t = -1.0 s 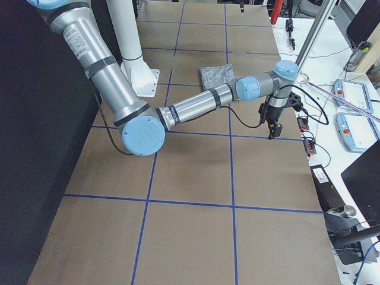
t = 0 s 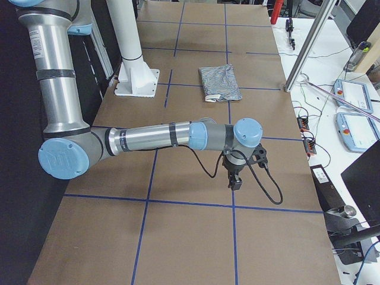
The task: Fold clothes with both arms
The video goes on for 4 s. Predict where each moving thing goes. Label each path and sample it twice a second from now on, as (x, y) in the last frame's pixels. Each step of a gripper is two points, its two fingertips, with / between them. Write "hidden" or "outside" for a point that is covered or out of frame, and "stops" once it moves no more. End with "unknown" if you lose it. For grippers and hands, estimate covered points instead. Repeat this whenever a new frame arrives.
robot's right gripper: (225, 165)/(231, 186) (221, 169)/(224, 189) (220, 177)/(222, 197) stops

